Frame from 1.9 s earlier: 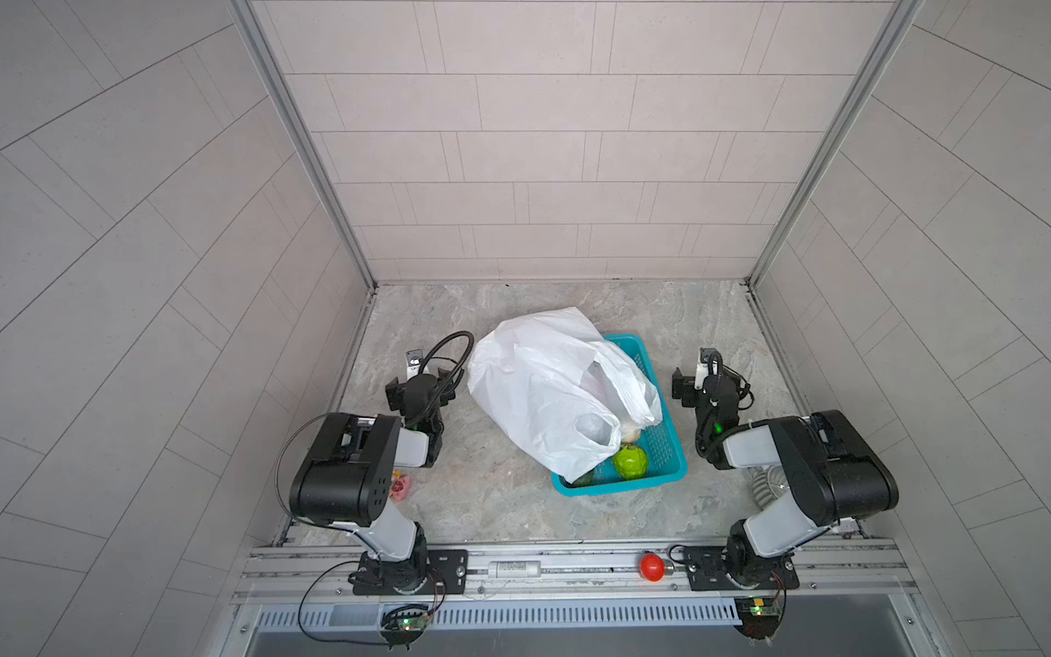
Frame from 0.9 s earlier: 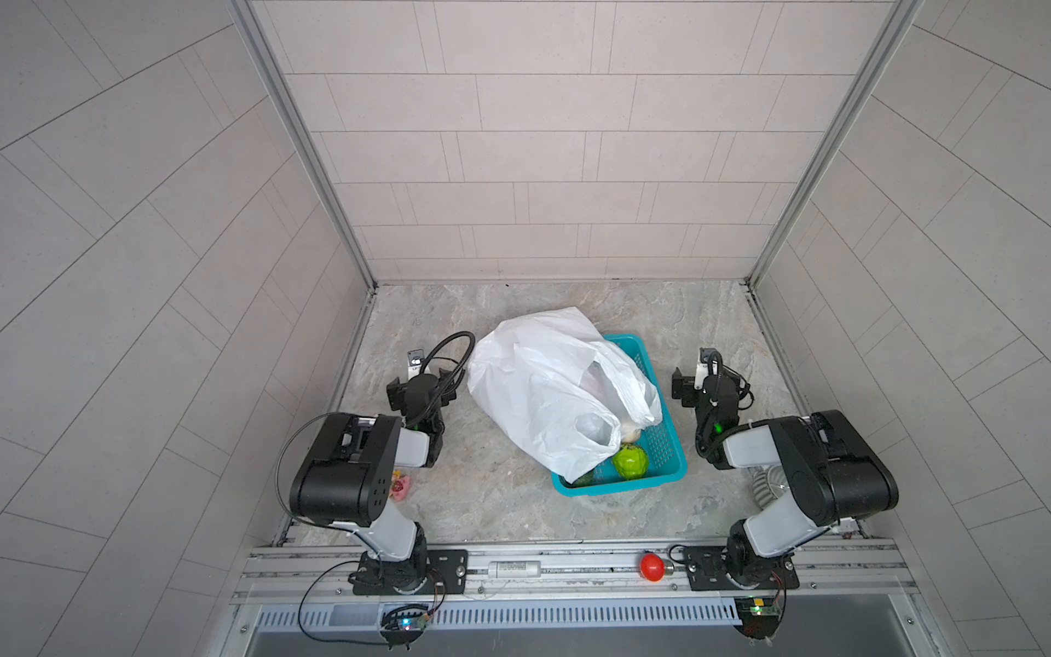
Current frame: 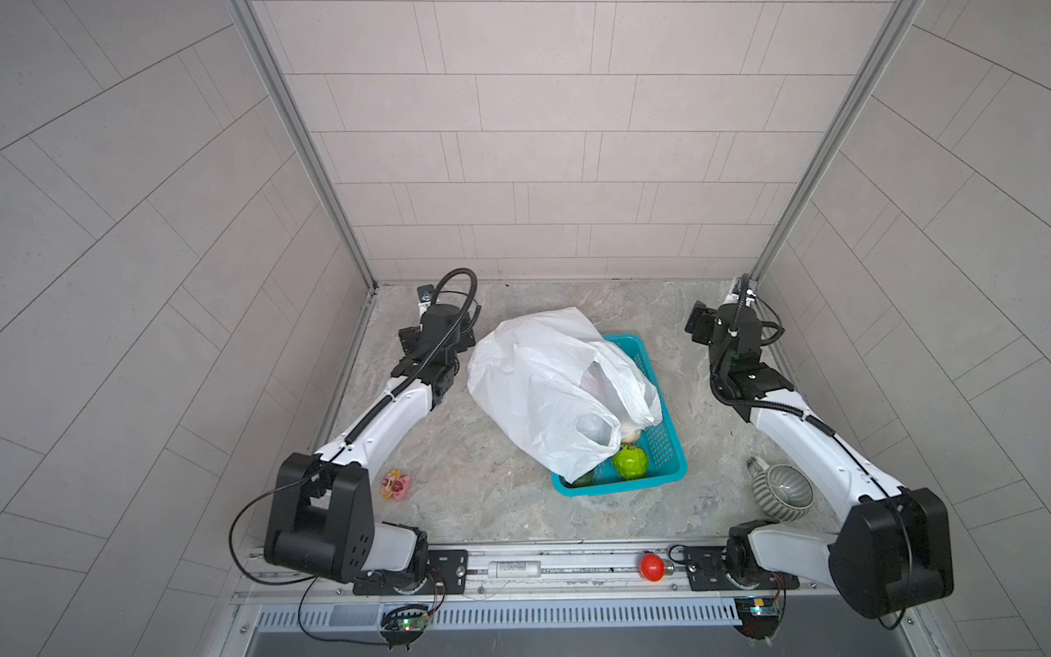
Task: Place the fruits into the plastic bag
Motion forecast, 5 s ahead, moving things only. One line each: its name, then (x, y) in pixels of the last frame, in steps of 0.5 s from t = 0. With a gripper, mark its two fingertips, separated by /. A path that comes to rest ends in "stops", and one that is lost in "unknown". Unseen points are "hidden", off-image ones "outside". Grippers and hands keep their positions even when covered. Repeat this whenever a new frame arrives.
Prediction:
white plastic bag: (558, 388) (558, 388) (558, 388) (558, 388) (558, 388) (558, 388) (569, 388) (569, 391) (566, 392) (556, 390) (528, 395)
left gripper: (412, 337)/(466, 328) (555, 429)/(575, 402) (581, 458)/(601, 429) (597, 447)/(616, 419) (581, 418)/(606, 394) (560, 391)/(580, 370) (559, 400)/(574, 377) (568, 396)/(578, 373) (592, 377)/(599, 359) (588, 343)/(593, 334) (553, 323)/(556, 318)
right gripper: (688, 330)/(696, 307) (668, 366)/(673, 343) (661, 371)/(665, 349) (652, 367)/(652, 348) (652, 413)/(630, 385) (622, 416)/(621, 409) (621, 380)/(616, 374) (608, 378)/(602, 373) (591, 387)/(588, 381) (601, 373)/(598, 366) (599, 381)/(595, 374)

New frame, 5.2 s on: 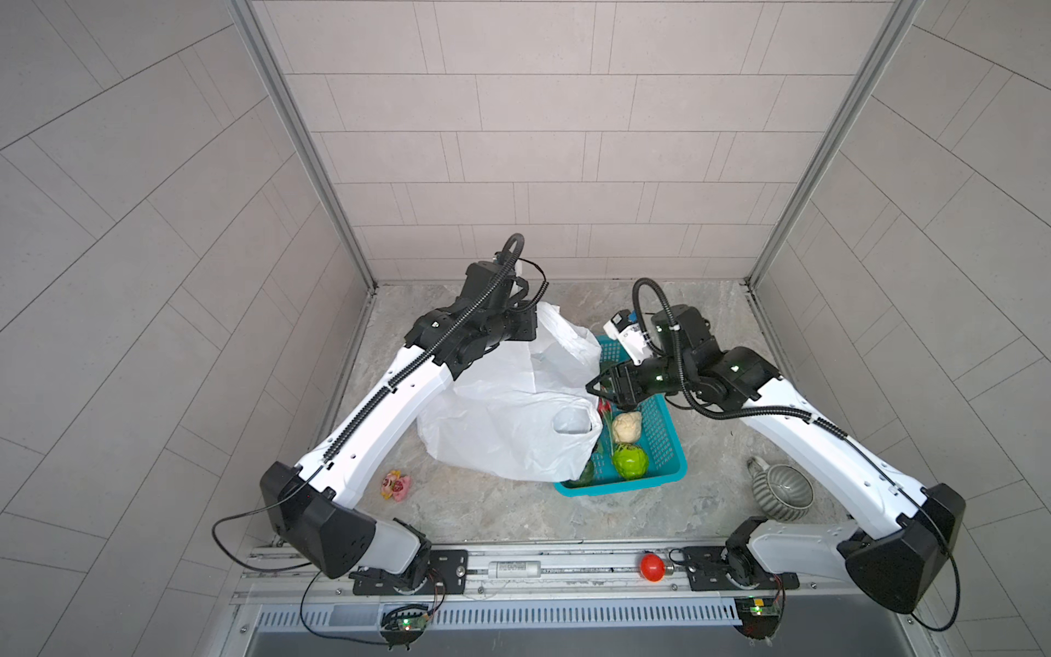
white plastic bag: (514, 399) (519, 399) (523, 395) (531, 393) (532, 397) (533, 396) (528, 390) (524, 368) (524, 365) (521, 369) (517, 374)
left gripper: (537, 320)/(539, 315) (540, 320)/(542, 315) (542, 326)/(544, 314) (543, 352)/(550, 329) (554, 394)/(569, 372) (560, 400)/(576, 385) (520, 383)/(528, 379) (514, 365)/(521, 362) (513, 364)/(519, 361) (516, 371)/(522, 367) (517, 382)/(524, 379)
right gripper: (590, 393)/(586, 386) (601, 417)/(585, 404) (596, 406)/(592, 399) (594, 388)/(591, 382) (578, 382)/(575, 377) (578, 381)/(573, 375) (608, 377)/(594, 362) (618, 405)/(608, 382) (605, 413)/(585, 392) (598, 411)/(576, 398) (598, 403)/(579, 389)

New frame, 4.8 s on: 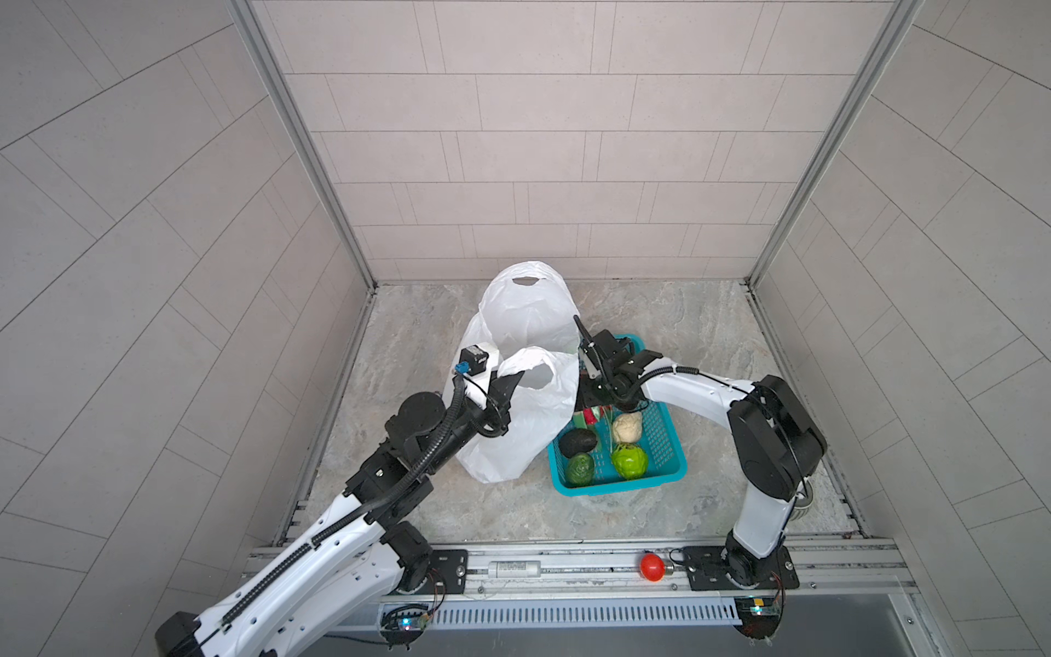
white plastic bag: (519, 371) (516, 378) (512, 378) (507, 380) (503, 385) (504, 400) (504, 405) (509, 398) stops
pink dragon fruit: (588, 401) (599, 378) (604, 306) (528, 325) (522, 355) hidden hidden (519, 389) stops
black avocado: (578, 443) (580, 442) (593, 437) stops
mottled green fruit: (578, 470) (575, 470) (573, 457) (571, 448) stops
left gripper: (517, 374)/(524, 371) (517, 391)/(524, 388) (512, 397)/(519, 394) (511, 399)/(517, 396) (511, 399)/(517, 396) (512, 400)/(519, 398) (508, 402)/(515, 400) (496, 402)/(503, 402) stops
right gripper: (596, 409)/(576, 399) (599, 396)/(583, 378) (606, 337)/(583, 310) (536, 353)/(510, 333) (533, 377)/(506, 365) (537, 396)/(509, 380) (536, 404)/(509, 386) (534, 402)/(510, 381) (534, 392)/(509, 374) (592, 380)/(568, 354) (603, 427)/(583, 403)

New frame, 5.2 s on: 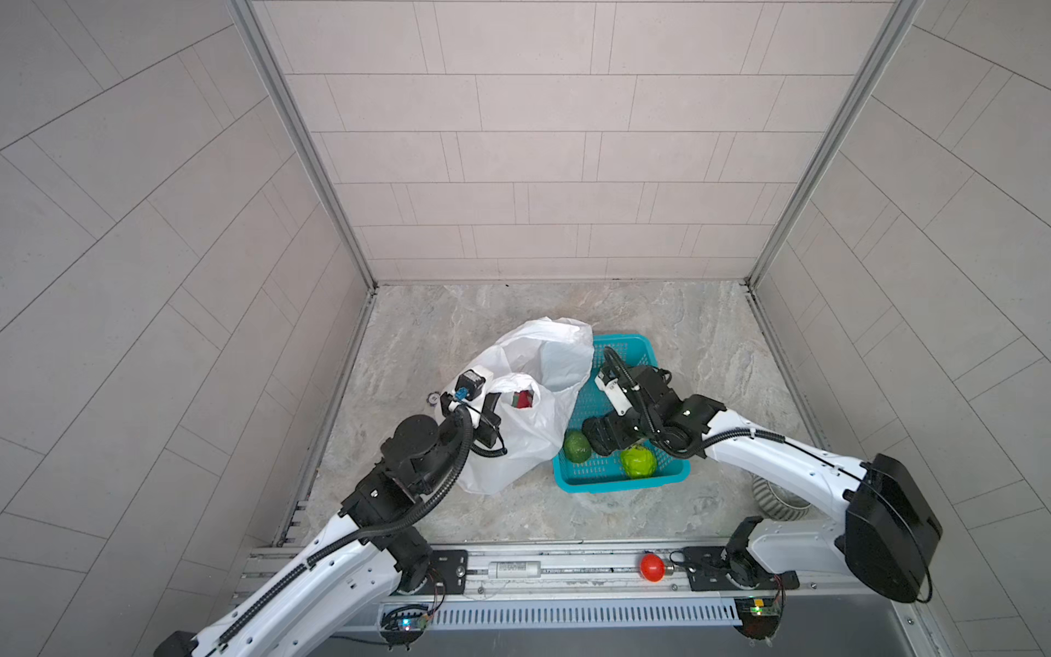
white plastic bag: (519, 401) (519, 398) (519, 400) (520, 401) (516, 399) (502, 388) stops
black avocado: (598, 435) (598, 435) (600, 420) (603, 396) (571, 355) (525, 388) hidden (524, 419) stops
right gripper: (601, 452)/(583, 429) (603, 452)/(583, 427) (605, 437)/(586, 414) (610, 415)/(591, 392) (581, 377)/(560, 354) (541, 410)/(518, 387) (538, 430)/(514, 407) (554, 415)/(533, 391) (602, 391)/(580, 369) (594, 456)/(573, 435) (581, 468)/(561, 445)

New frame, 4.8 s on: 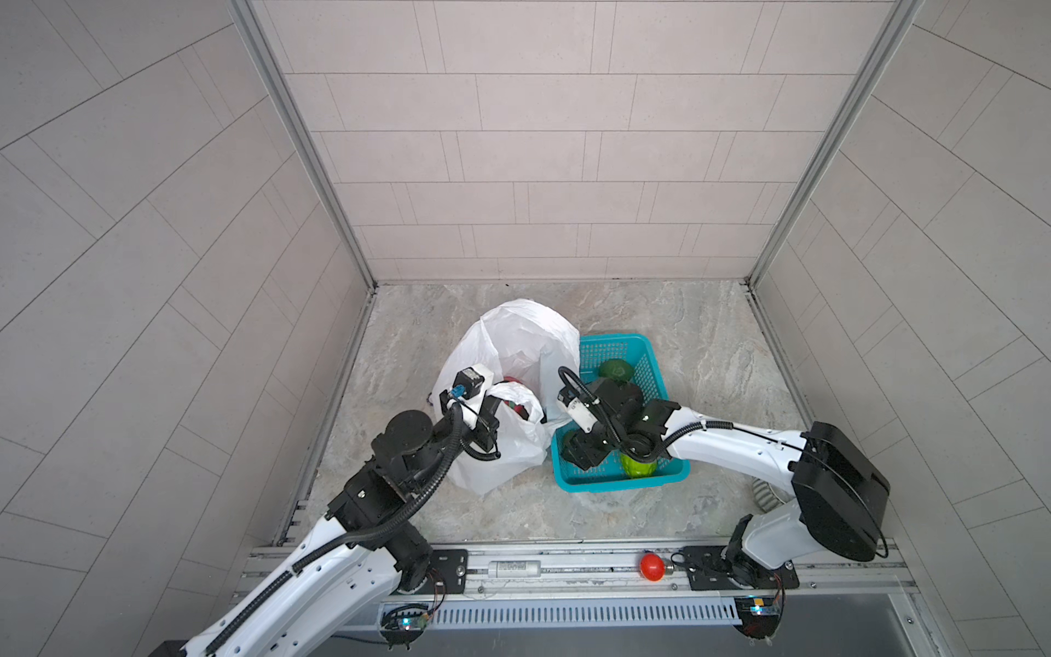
mottled green fruit: (576, 445) (573, 445) (573, 444) (586, 420) (566, 388) (522, 401) (514, 418) hidden hidden hidden hidden
right gripper: (581, 468)/(560, 445) (581, 466)/(562, 443) (583, 464)/(563, 442) (597, 444)/(576, 426) (580, 415)/(558, 400) (540, 425)/(516, 404) (527, 445)/(503, 418) (554, 413)/(530, 394) (594, 418)/(567, 399) (625, 427)/(601, 403) (633, 434)/(612, 412)

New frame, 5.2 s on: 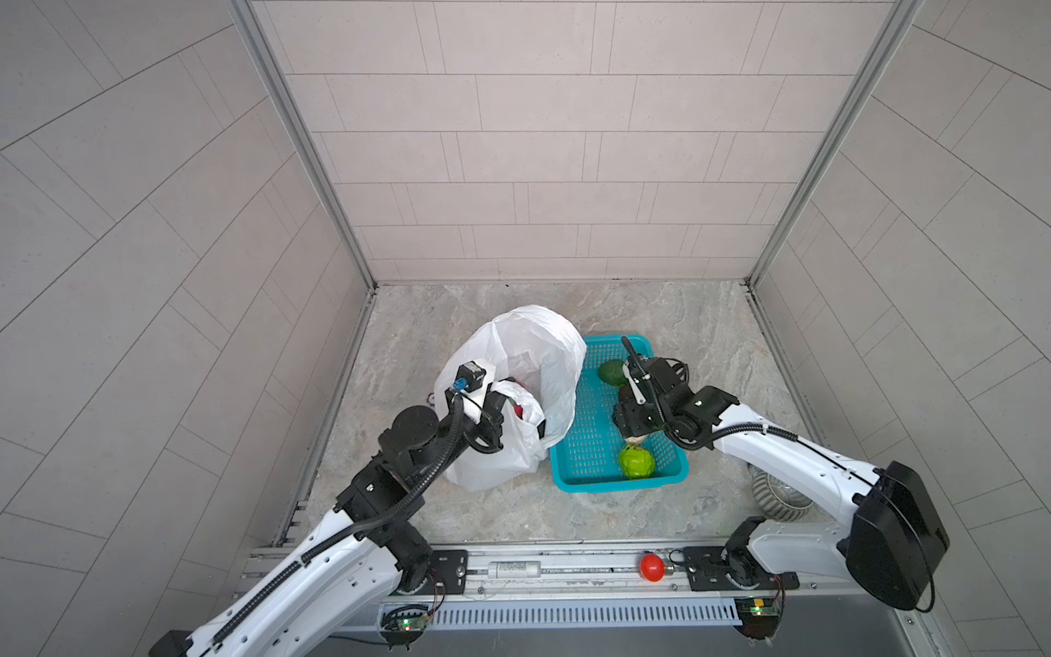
beige pear: (636, 427) (636, 427) (635, 425) (629, 402) (583, 373) (524, 378) (526, 391) (532, 416) stops
left gripper: (499, 394)/(506, 394) (499, 393)/(506, 393) (497, 393)/(504, 393) (496, 394)/(503, 394) (496, 393)/(502, 393) (491, 394)/(498, 394) (476, 396)/(483, 396) (479, 394)/(486, 394) (481, 393)/(488, 393) (486, 391)/(492, 391) (490, 390)/(496, 390)
right gripper: (634, 437)/(614, 416) (635, 442)/(614, 420) (635, 441)/(617, 421) (632, 425)/(614, 404) (595, 407)/(567, 392) (540, 407)/(512, 393) (530, 424)/(517, 399) (540, 429)/(522, 407) (569, 432)/(545, 412) (618, 457)/(592, 435) (633, 472)/(612, 448)

